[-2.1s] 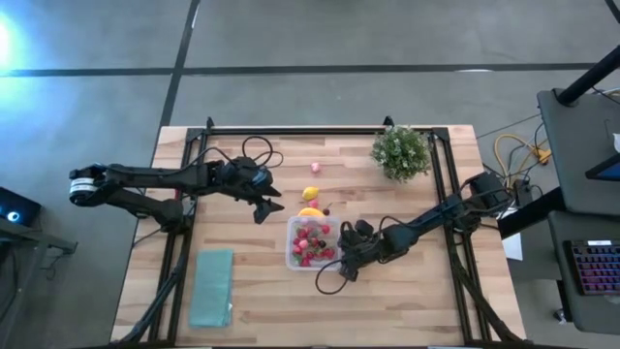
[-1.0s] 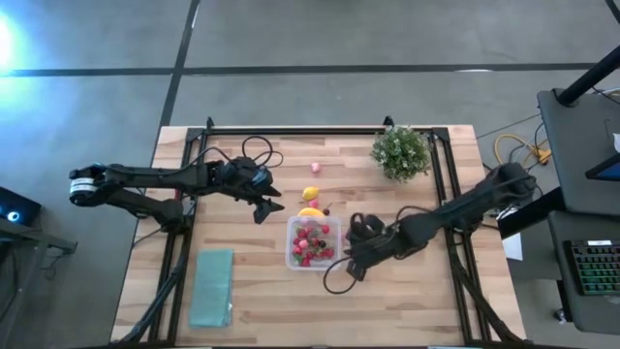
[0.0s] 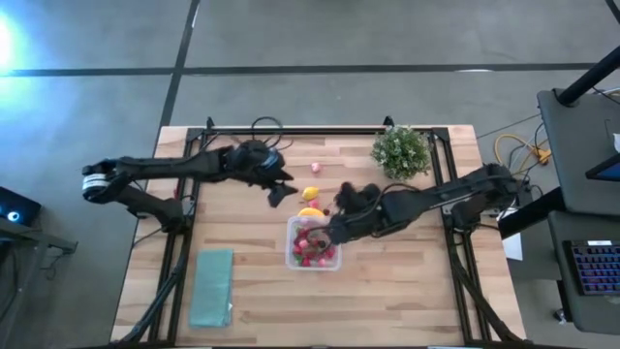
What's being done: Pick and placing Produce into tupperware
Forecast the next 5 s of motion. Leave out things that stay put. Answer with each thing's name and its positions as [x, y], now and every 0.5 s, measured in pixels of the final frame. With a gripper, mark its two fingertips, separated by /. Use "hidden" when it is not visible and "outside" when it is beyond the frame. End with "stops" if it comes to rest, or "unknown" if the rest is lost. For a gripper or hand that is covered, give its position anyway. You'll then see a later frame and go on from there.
pale pink radish: [316, 168] hidden hidden hidden [316, 169] [315, 167] hidden hidden [343, 238] hidden hidden
robot's left gripper: [293, 178]/[297, 189] [305, 162]/[312, 171] [310, 165]/[316, 174] [312, 163]/[318, 172] [312, 162]/[317, 170] [311, 162]/[315, 168] [321, 161]/[322, 167] [302, 220]/[303, 227] [308, 222]/[312, 232] [305, 231]/[308, 245] [294, 235]/[297, 250]
robot's right gripper: [332, 215]/[344, 204] [346, 199]/[361, 192] [346, 198]/[361, 192] [347, 196]/[362, 191] [348, 195]/[362, 190] [348, 195]/[362, 189] [348, 195]/[363, 189] [361, 201]/[373, 188] [385, 212]/[395, 198] [375, 248]/[380, 232] [359, 253]/[361, 239]

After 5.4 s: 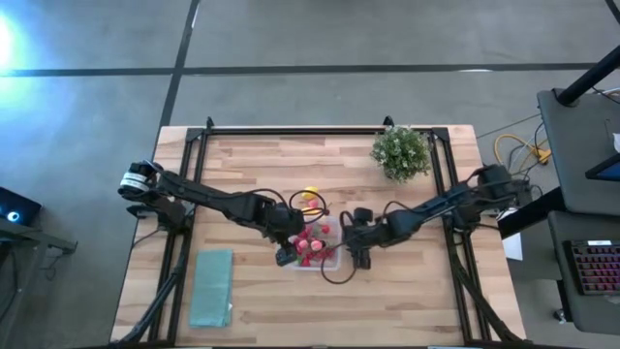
pale pink radish: hidden hidden hidden hidden [342, 234] [337, 235] [329, 236] stops
robot's left gripper: [294, 235]/[297, 250] [294, 234]/[297, 249] [294, 232]/[298, 247] [294, 231]/[298, 246] [297, 231]/[301, 246] [287, 215]/[292, 230] [284, 187]/[292, 200] [300, 179]/[309, 188] [305, 183]/[312, 194] stops
robot's right gripper: [348, 248]/[349, 234] [341, 243]/[342, 228] [339, 241]/[339, 230] [342, 238]/[342, 233] [343, 234]/[343, 227] [323, 245]/[324, 234] [334, 216]/[340, 200] [358, 186]/[370, 174] stops

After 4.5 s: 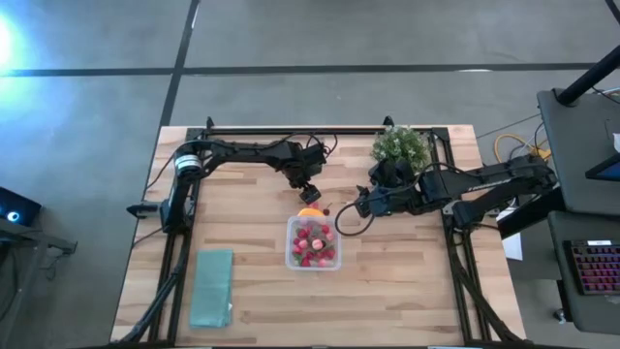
yellow lemon: hidden hidden hidden hidden [312, 204] [313, 218] [313, 242] [313, 252] [313, 251] [314, 256] [316, 259]
robot's left gripper: [303, 186]/[310, 196] [305, 183]/[312, 192] [305, 183]/[311, 193] [305, 184]/[311, 193] [310, 184]/[314, 194] [307, 221]/[313, 230] [306, 225]/[315, 236] [301, 214]/[312, 228] [292, 192]/[300, 201] [294, 208]/[302, 217] [300, 212]/[307, 221]
robot's right gripper: [358, 186]/[372, 175] [359, 186]/[373, 175] [359, 186]/[373, 175] [359, 186]/[373, 175] [359, 190]/[372, 178] [361, 198]/[372, 184] [354, 204]/[364, 190] [350, 201]/[360, 188] [347, 197]/[358, 185] [347, 190]/[360, 180] [349, 191]/[361, 182]

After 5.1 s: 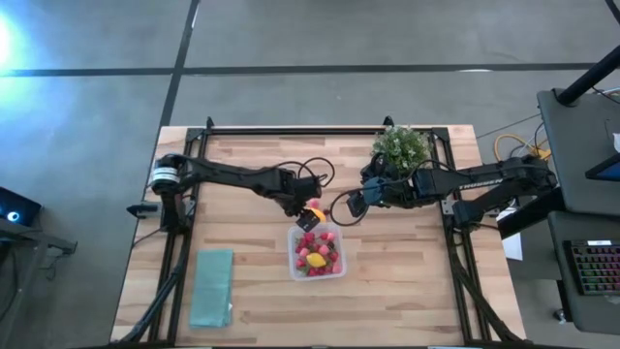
robot's left gripper: [300, 212]/[308, 221] [299, 217]/[307, 225] [302, 217]/[309, 223] [302, 215]/[307, 220] [299, 219]/[304, 225] [299, 220]/[302, 224] [305, 211]/[308, 214] [309, 229]/[312, 233] [308, 238]/[316, 248] [288, 215]/[294, 229] [275, 207]/[281, 221]
robot's right gripper: [349, 191]/[361, 182] [349, 192]/[361, 183] [349, 192]/[361, 183] [349, 192]/[361, 183] [350, 192]/[362, 182] [350, 192]/[362, 182] [350, 191]/[362, 182] [349, 196]/[361, 186] [346, 209]/[358, 201] [333, 212]/[345, 205] [321, 215]/[333, 207]

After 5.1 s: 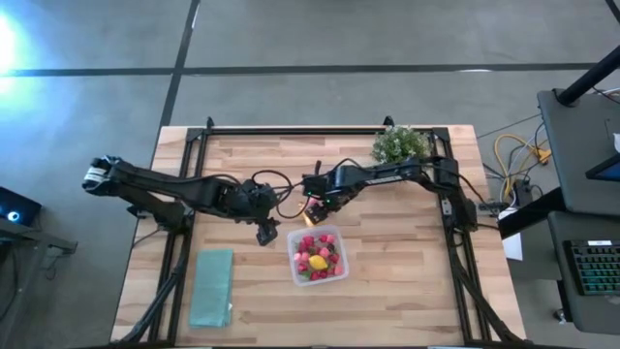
robot's left gripper: [273, 207]/[279, 221] [272, 206]/[278, 220] [272, 206]/[279, 220] [276, 205]/[283, 218] [276, 204]/[286, 214] [294, 206]/[305, 214] [309, 216]/[320, 223] [309, 214]/[319, 222] [306, 211]/[316, 219] [306, 212]/[312, 218] [309, 203]/[314, 208]
robot's right gripper: [321, 215]/[332, 207] [325, 213]/[333, 207] [326, 207]/[329, 204] [330, 244]/[333, 239] [326, 236]/[333, 223] [334, 198]/[348, 183] [342, 197]/[357, 183] stops

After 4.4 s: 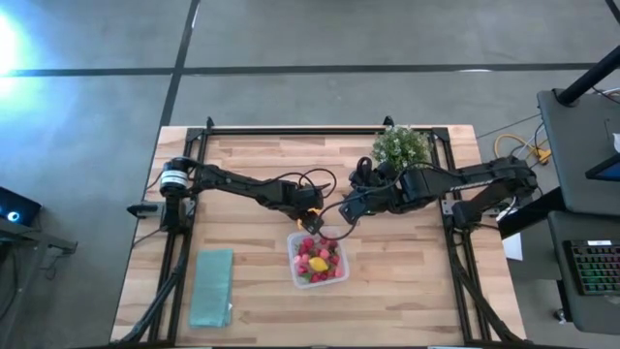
small yellow banana: [307, 217] [312, 218] [315, 225] [317, 242] stops
robot's left gripper: [305, 211]/[312, 218] [308, 203]/[313, 208] [311, 234]/[315, 241] [310, 231]/[319, 239] [280, 206]/[289, 217] [255, 192]/[262, 204] [245, 193]/[251, 203] stops
robot's right gripper: [344, 194]/[359, 180] [344, 194]/[359, 180] [345, 194]/[359, 181] [345, 196]/[359, 182] [346, 195]/[359, 181] [327, 200]/[335, 188] [314, 208]/[320, 196] [315, 211]/[320, 198] [316, 210]/[320, 199] [314, 205]/[318, 194] [312, 206]/[315, 199]

